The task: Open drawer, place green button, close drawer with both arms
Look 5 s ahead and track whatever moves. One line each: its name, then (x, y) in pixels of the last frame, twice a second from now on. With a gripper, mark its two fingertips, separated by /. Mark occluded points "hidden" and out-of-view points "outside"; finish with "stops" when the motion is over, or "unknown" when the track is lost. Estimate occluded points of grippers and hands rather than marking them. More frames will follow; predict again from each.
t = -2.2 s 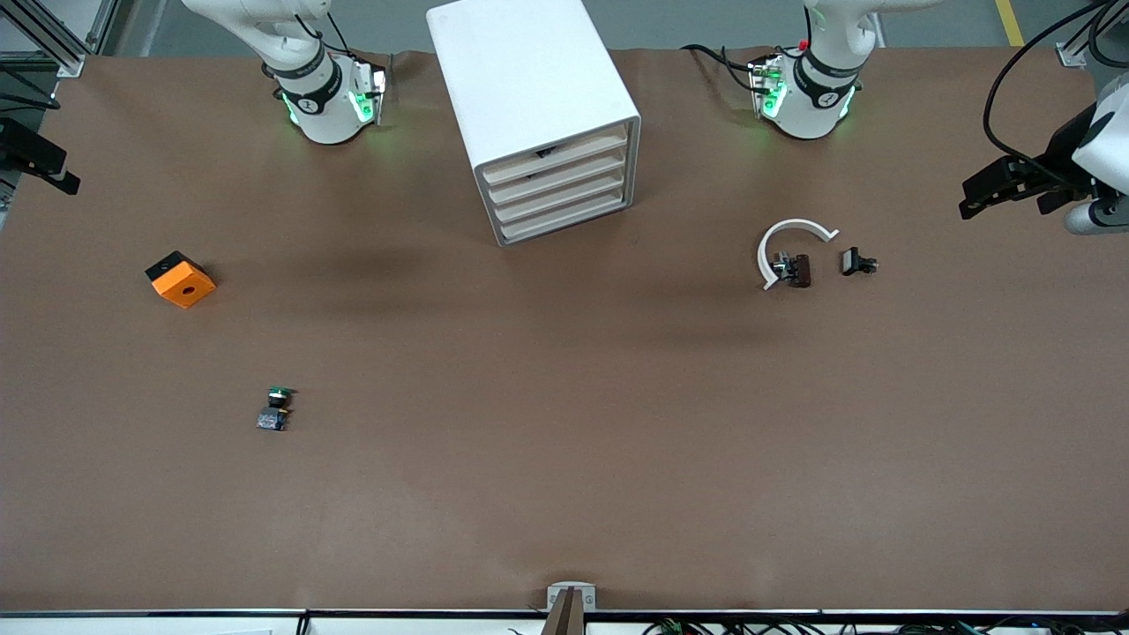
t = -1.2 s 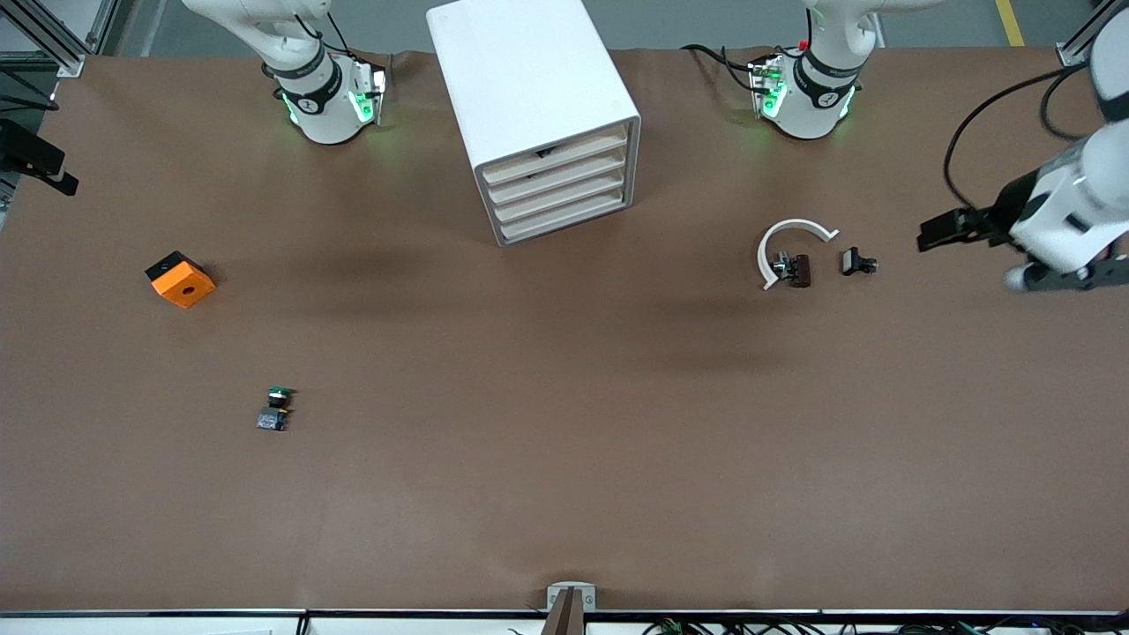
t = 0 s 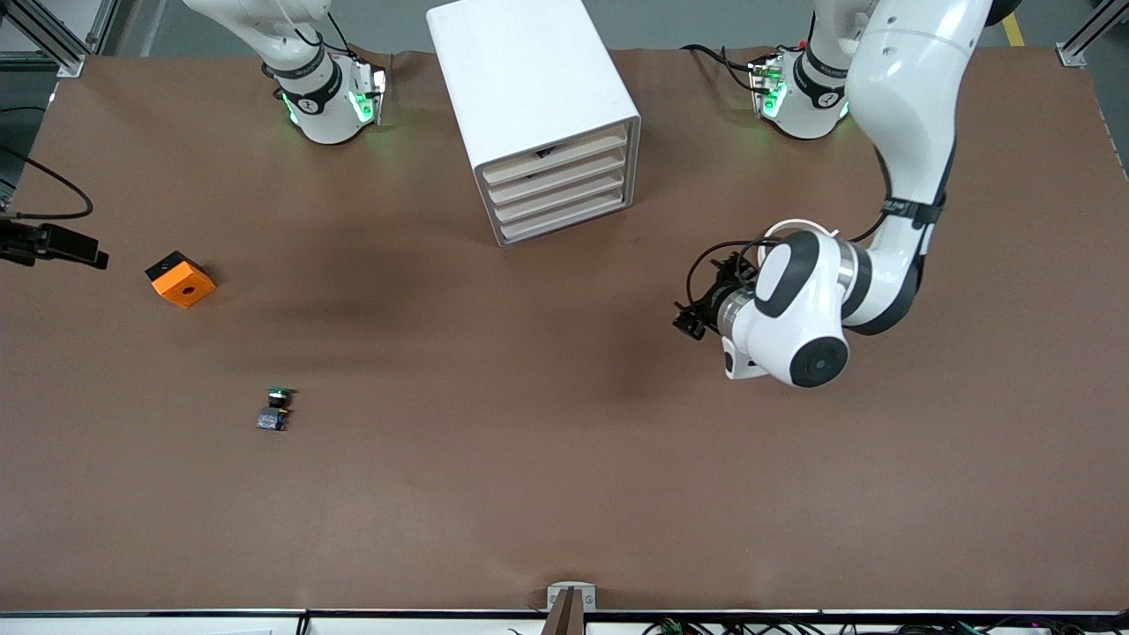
green push button: (275, 409) (275, 409) (275, 409) (275, 409) (275, 409) (275, 409) (275, 409) (278, 408) (280, 407) (305, 385) (369, 327)
white drawer: (547, 159) (547, 159) (547, 159) (547, 159) (547, 159) (547, 159) (558, 190) (565, 209) (572, 227) (577, 238) (577, 238)
robot's left gripper: (681, 304)/(714, 265) (629, 290)/(646, 248) (603, 242)/(615, 205) (597, 209)/(607, 176) (595, 191)/(602, 169) (597, 178)/(598, 174) (608, 207)/(610, 202) (627, 261)/(630, 251) (626, 272)/(633, 251) (636, 306)/(658, 265) (666, 335)/(697, 298)
robot's right gripper: (34, 258)/(102, 261) (64, 294)/(124, 302) (115, 350)/(170, 358) (185, 397)/(233, 405) (221, 423)/(267, 430) (233, 417)/(278, 425) (250, 413)/(293, 421) (249, 412)/(291, 420) (264, 415)/(284, 419) (280, 399)/(298, 406) (327, 325)/(347, 336)

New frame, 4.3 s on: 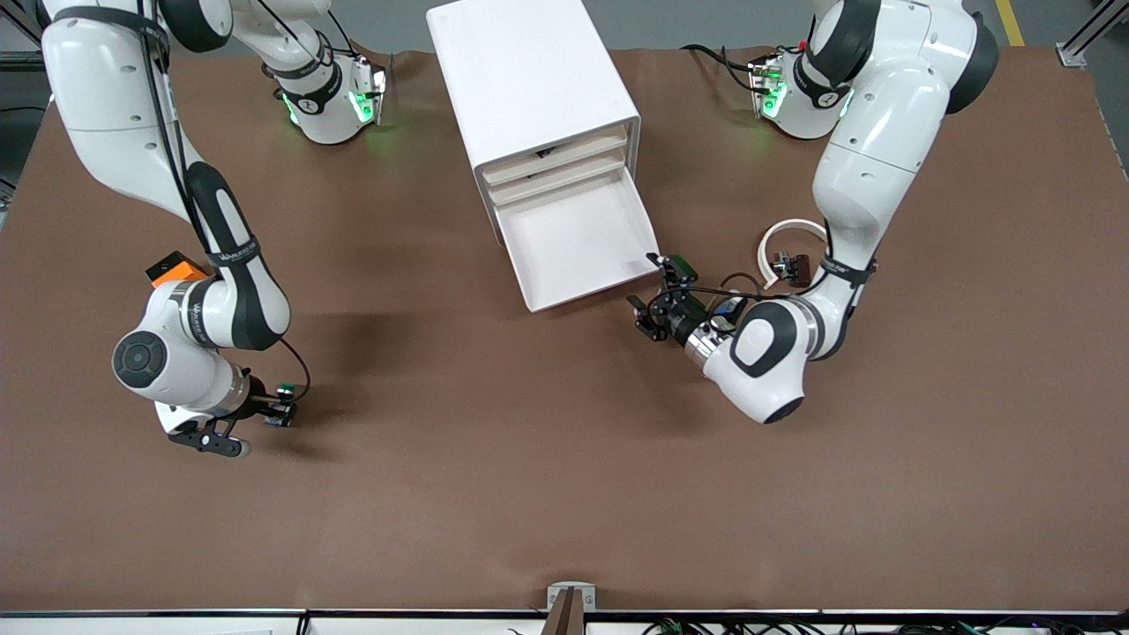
green push button: (282, 406) (346, 347) (410, 289) (461, 268) (509, 258) (556, 248) (561, 248) (560, 252) stops
robot's left gripper: (630, 293)/(647, 255) (653, 327)/(681, 287) (695, 358)/(728, 325) (774, 378)/(816, 357) (819, 410)/(864, 392) (848, 417)/(895, 402) (871, 419)/(923, 405) (874, 417)/(928, 404) (877, 417)/(930, 403) (873, 416)/(926, 403) (833, 403)/(888, 394)
robot's right gripper: (270, 410)/(288, 414) (308, 353)/(328, 363) (389, 287)/(408, 301) (461, 255)/(477, 271) (517, 246)/(531, 261) (545, 241)/(560, 255) (544, 243)/(559, 256) (544, 248)/(559, 261) (544, 239)/(577, 270) (465, 244)/(510, 277) (272, 238)/(332, 262)

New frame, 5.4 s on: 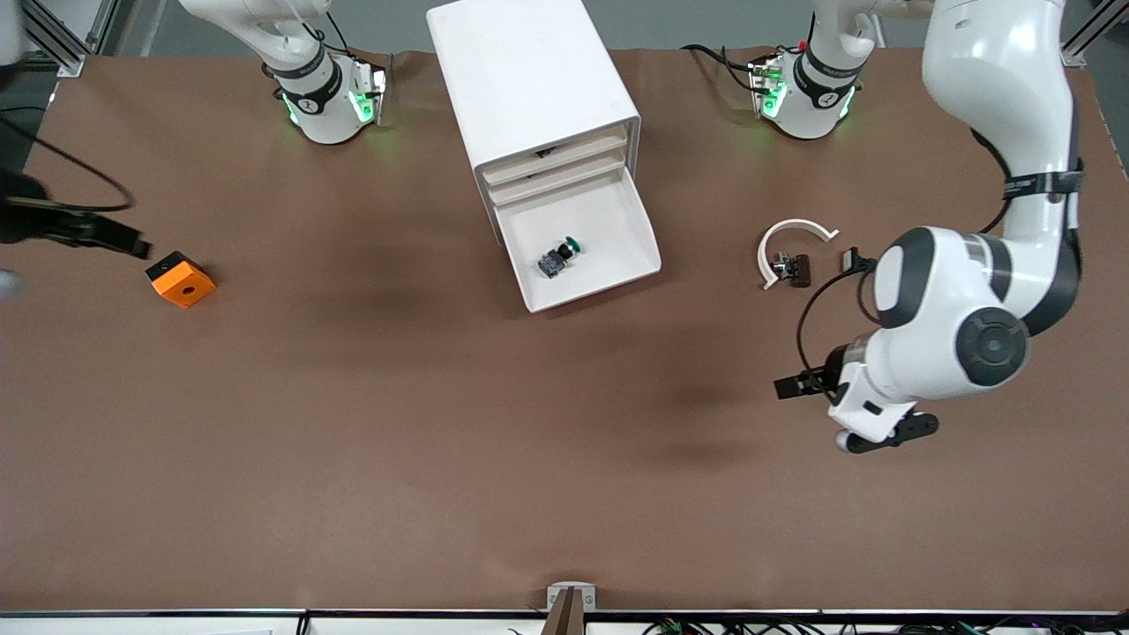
green push button: (559, 258) (559, 258) (559, 258) (559, 258) (558, 256) (552, 240) (546, 224) (542, 212) (540, 205) hidden hidden
white drawer: (577, 238) (577, 238) (577, 238) (577, 238) (576, 236) (570, 221) (563, 206) (560, 194) (555, 180) (550, 167) (547, 160)
robot's left gripper: (780, 389)/(833, 375) (698, 389)/(747, 373) (639, 373)/(685, 356) (614, 348)/(661, 335) (591, 318)/(637, 309) (573, 298)/(619, 292) (551, 275)/(595, 270) (540, 264)/(584, 257) (531, 250)/(573, 240) (518, 239)/(559, 226) (513, 234)/(552, 218)
robot's right gripper: (75, 240)/(139, 250) outside/(39, 231) (42, 238)/(105, 246) (59, 226)/(125, 234) (39, 184)/(109, 190) (58, 189)/(129, 188) (51, 185)/(122, 183) (50, 181)/(121, 178) (34, 183)/(105, 181) stops

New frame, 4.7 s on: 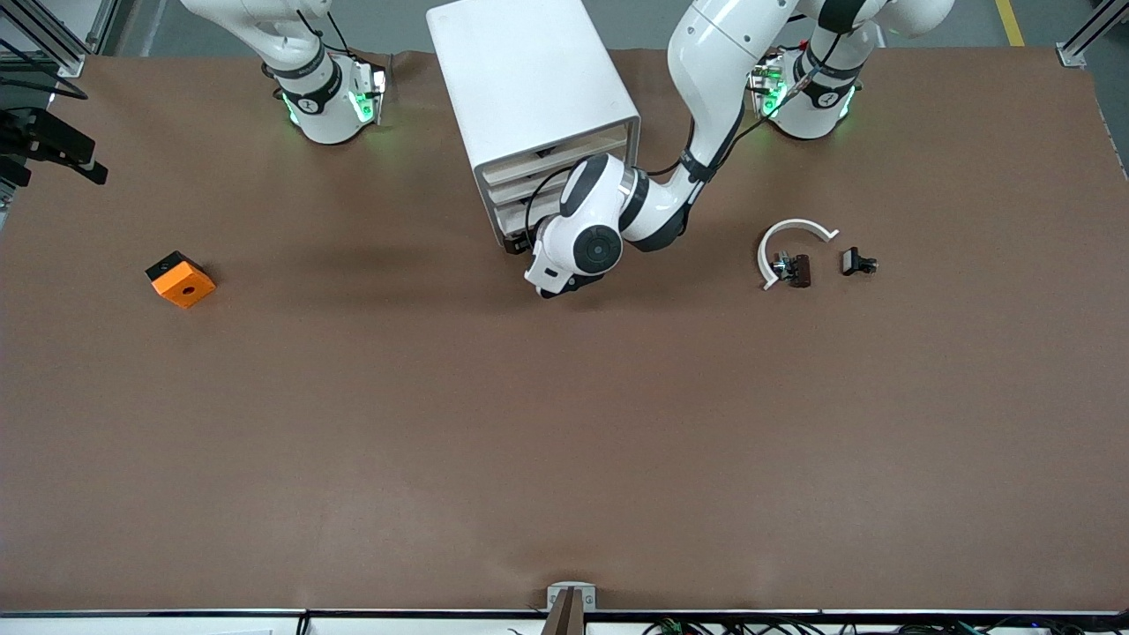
robot's left gripper: (514, 237)/(554, 222) (513, 232)/(551, 215) (508, 228)/(546, 210) (505, 232)/(543, 214) (509, 261)/(549, 241) (584, 318)/(626, 295) (727, 346)/(771, 317) (859, 331)/(895, 290) (889, 331)/(922, 288) (890, 319)/(941, 302) (938, 284)/(995, 272)

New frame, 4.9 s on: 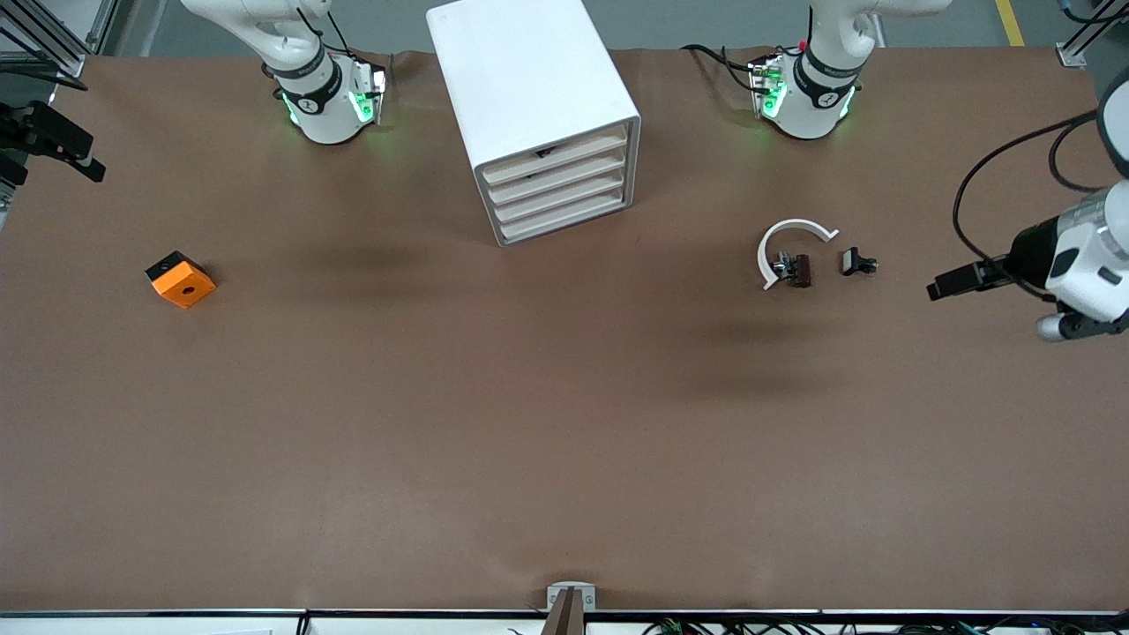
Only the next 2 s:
robot's left gripper: (932, 295)/(987, 283) (945, 252)/(1005, 242) (969, 258)/(1033, 248) (978, 248)/(1047, 239) (971, 225)/(1040, 217)

